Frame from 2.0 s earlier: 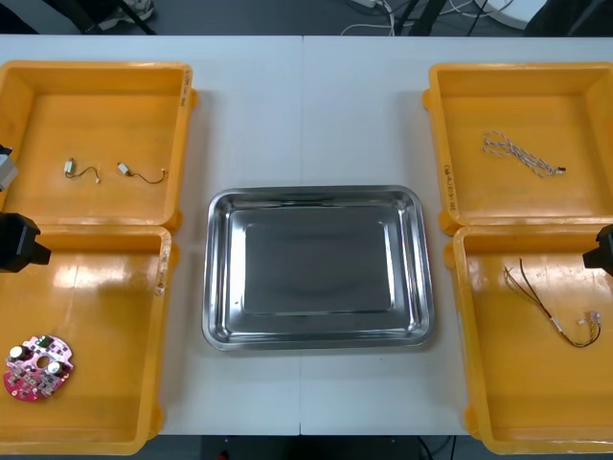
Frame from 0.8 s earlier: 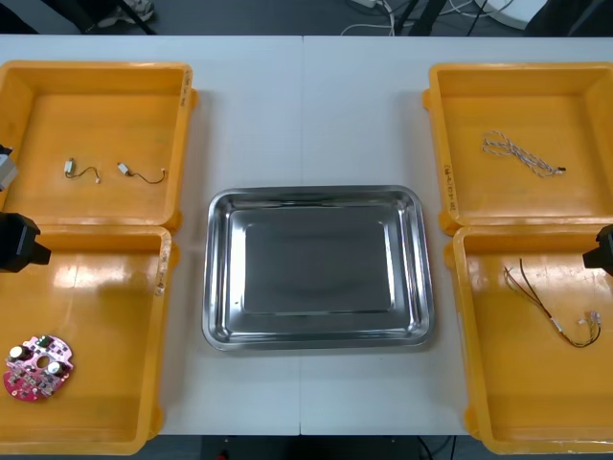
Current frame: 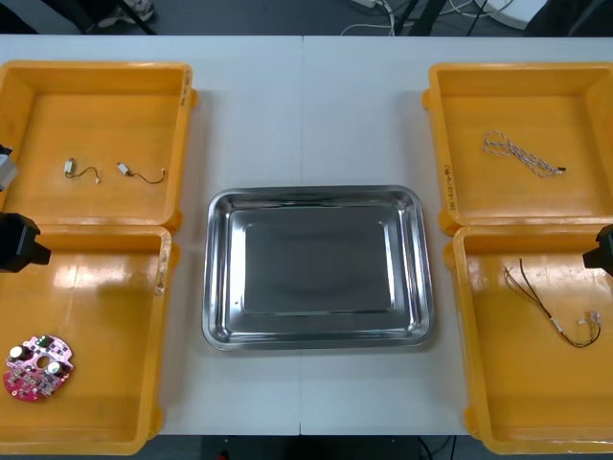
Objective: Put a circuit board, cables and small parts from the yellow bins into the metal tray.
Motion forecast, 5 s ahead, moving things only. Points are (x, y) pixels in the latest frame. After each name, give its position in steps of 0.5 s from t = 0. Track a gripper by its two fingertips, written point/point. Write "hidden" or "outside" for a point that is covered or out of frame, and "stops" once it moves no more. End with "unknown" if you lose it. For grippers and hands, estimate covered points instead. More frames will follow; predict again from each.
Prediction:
robot's left gripper: (48, 259)/(13, 259) (48, 259)/(13, 259) (48, 259)/(13, 259) (48, 259)/(13, 259) (48, 259)/(13, 259) (48, 261)/(13, 261) (43, 275)/(11, 265) (37, 294)/(7, 281) (42, 306)/(17, 288) (50, 329)/(25, 311) (63, 339)/(39, 321)
robot's right gripper: (586, 262)/outside (586, 262)/outside (586, 262)/outside (586, 262)/outside (586, 262)/outside (583, 260)/outside (583, 272)/outside (568, 291)/(600, 290) (560, 311)/(592, 310) (550, 312)/(578, 301) (541, 317)/(567, 304)

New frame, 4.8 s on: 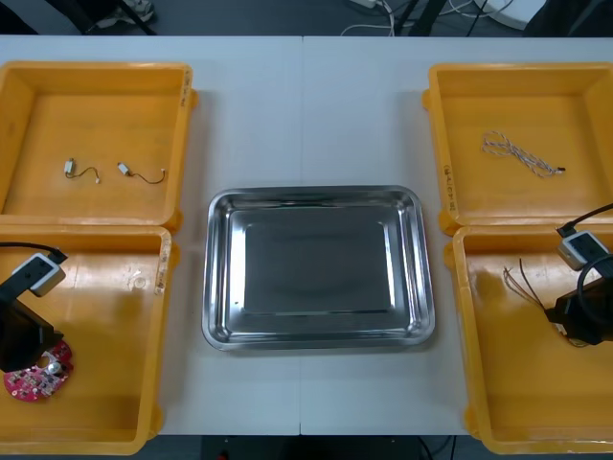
round red circuit board: (38, 368) (38, 368) (38, 368) (38, 368) (40, 367) (40, 362) (31, 340) (21, 319) (39, 292) (100, 268) (158, 266)
red, black and yellow wire harness: (553, 309) (553, 309) (553, 309) (553, 309) (552, 309) (555, 307) (572, 301) (589, 295) (590, 260) (570, 240) (542, 245)
robot's left gripper: (60, 338)/(36, 320) (64, 343)/(40, 325) (60, 353)/(36, 335) (58, 351)/(34, 334) (51, 340)/(48, 338) (47, 345)/(44, 343) (28, 340)/(25, 338) (21, 298)/(18, 296) (40, 257)/(36, 255) (99, 238)/(95, 237) (167, 239)/(163, 238)
robot's right gripper: (547, 314)/(574, 301) (538, 321)/(564, 308) (542, 327)/(568, 314) (544, 328)/(570, 315) (535, 329)/(561, 317) (547, 322)/(548, 322) (552, 329)/(552, 329) (595, 323)/(596, 322) (599, 266)/(600, 266) (574, 252)/(575, 251) (531, 263)/(532, 263)

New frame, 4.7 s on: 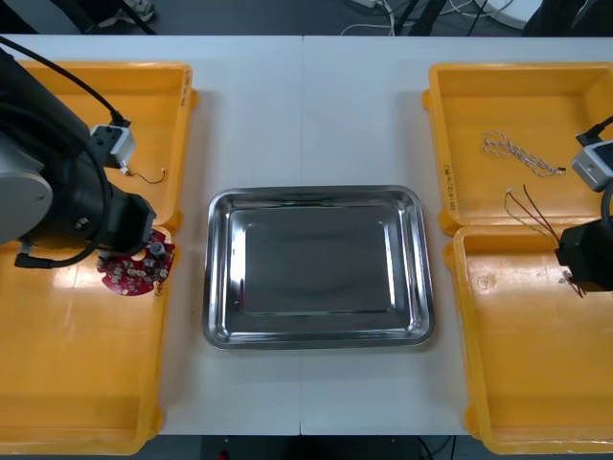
round red circuit board: (135, 260) (177, 271) (220, 283) (260, 294) (263, 300) stops
red, black and yellow wire harness: (554, 242) (532, 248) (510, 253) (489, 258) (489, 258) (488, 259) (488, 259) (488, 260) (487, 261) (464, 265) (418, 270)
robot's left gripper: (132, 234)/(128, 233) (194, 246)/(190, 245) (234, 255)/(230, 255) (251, 267)/(248, 266) (255, 273)/(252, 272) (257, 274)/(253, 273) (257, 275)/(253, 275) (263, 275)/(250, 273) (272, 276)/(243, 271) (263, 260)/(231, 256) (219, 227)/(185, 225)
robot's right gripper: (557, 257)/(558, 257) (513, 268)/(514, 267) (499, 271)/(500, 270) (499, 272)/(499, 271) (498, 272)/(499, 272) (498, 273)/(498, 272) (497, 273)/(498, 272) (497, 273)/(498, 273) (496, 274)/(497, 274) (487, 280)/(488, 279) (428, 282)/(429, 281)

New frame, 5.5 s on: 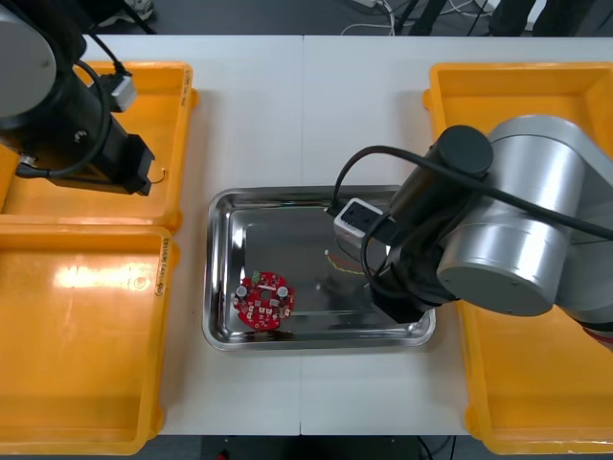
red, black and yellow wire harness: (376, 271) (365, 281) (363, 286) (361, 290) stops
short black wire with white connector: hidden (81, 172) (81, 172) (81, 172) (81, 172) (81, 172) (81, 172) (81, 172) (81, 171) (81, 168) (96, 157)
robot's left gripper: (144, 189)/(109, 186) (87, 173)/(55, 164) (69, 166)/(37, 160) (61, 177)/(32, 170) (59, 176)/(30, 170) (64, 163)/(35, 159) (80, 168)/(52, 164) (86, 174)/(59, 170) (77, 174)/(70, 173) (79, 180)/(72, 179) (82, 167)/(75, 165)
robot's right gripper: (388, 285)/(389, 285) (381, 287)/(381, 287) (375, 289)/(375, 288) (374, 302)/(375, 299) (372, 316)/(377, 285) (378, 308)/(383, 277) (405, 256)/(417, 226) (457, 172)/(479, 147) (517, 147)/(545, 134) (545, 152)/(574, 146) (532, 150)/(557, 146)

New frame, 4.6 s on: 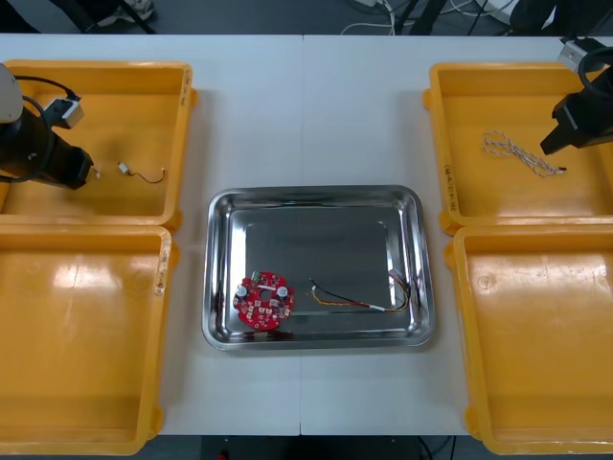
short black wire with white connector: (81, 168) (98, 155) (115, 142) (150, 155) (201, 193) (231, 218) hidden hidden hidden hidden (267, 241)
white twisted cable: (522, 155) (522, 155) (522, 155) (522, 155) (522, 155) (522, 155) (522, 156) (524, 157) (531, 156) (538, 149) (545, 102)
robot's left gripper: (80, 181)/(74, 179) (82, 165)/(75, 163) (94, 138)/(87, 135) (143, 155)/(136, 152) (201, 191)/(193, 189) (237, 217)/(230, 216) (253, 233)/(246, 232) (260, 239)/(253, 237) (273, 238)/(245, 234) (264, 246)/(236, 241) (242, 205)/(210, 204)
robot's right gripper: (544, 151)/(572, 146) (533, 152)/(558, 146) (550, 144)/(576, 134) (528, 157)/(553, 148) (524, 164)/(543, 147) (515, 170)/(534, 154) (523, 163)/(524, 161) (523, 163)/(523, 162) (521, 158)/(521, 158) (546, 145)/(547, 145) (556, 92)/(557, 91)

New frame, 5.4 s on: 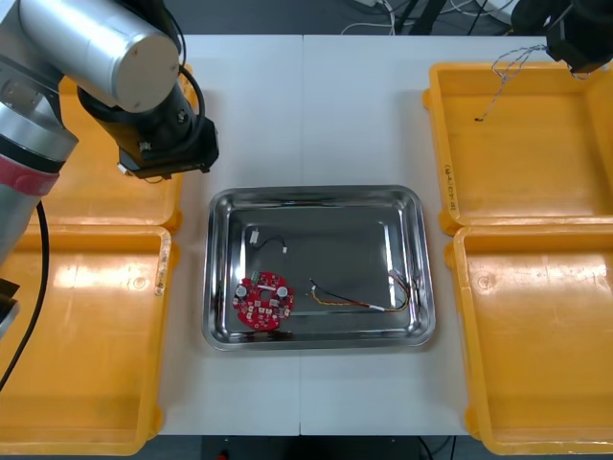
white twisted cable: (533, 66) (476, 70) (440, 127) (417, 155) (405, 201) hidden hidden hidden (386, 219) (385, 215) (386, 208)
short black wire with white connector: (141, 174) (141, 174) (141, 174) (141, 174) (141, 174) (141, 174) (141, 174) (141, 174) (141, 174) (138, 176) (129, 179)
robot's left gripper: (206, 168)/(173, 174) (150, 146)/(118, 158) (114, 144)/(86, 160) (112, 147)/(87, 164) (128, 151)/(106, 169) (134, 158)/(111, 174) (137, 160)/(113, 176) (136, 162)/(113, 178) (135, 164)/(114, 180) (127, 170)/(122, 174) (116, 171)/(110, 174)
robot's right gripper: (553, 56)/(554, 55) (495, 60)/(495, 59) (443, 118)/(444, 118) (416, 141)/(417, 141) (413, 200)/(413, 200) (394, 225)/(395, 224) (379, 211)/(379, 211) (364, 211)/(370, 206) (365, 228)/(386, 207) (379, 191)/(405, 172) (391, 154)/(422, 146)

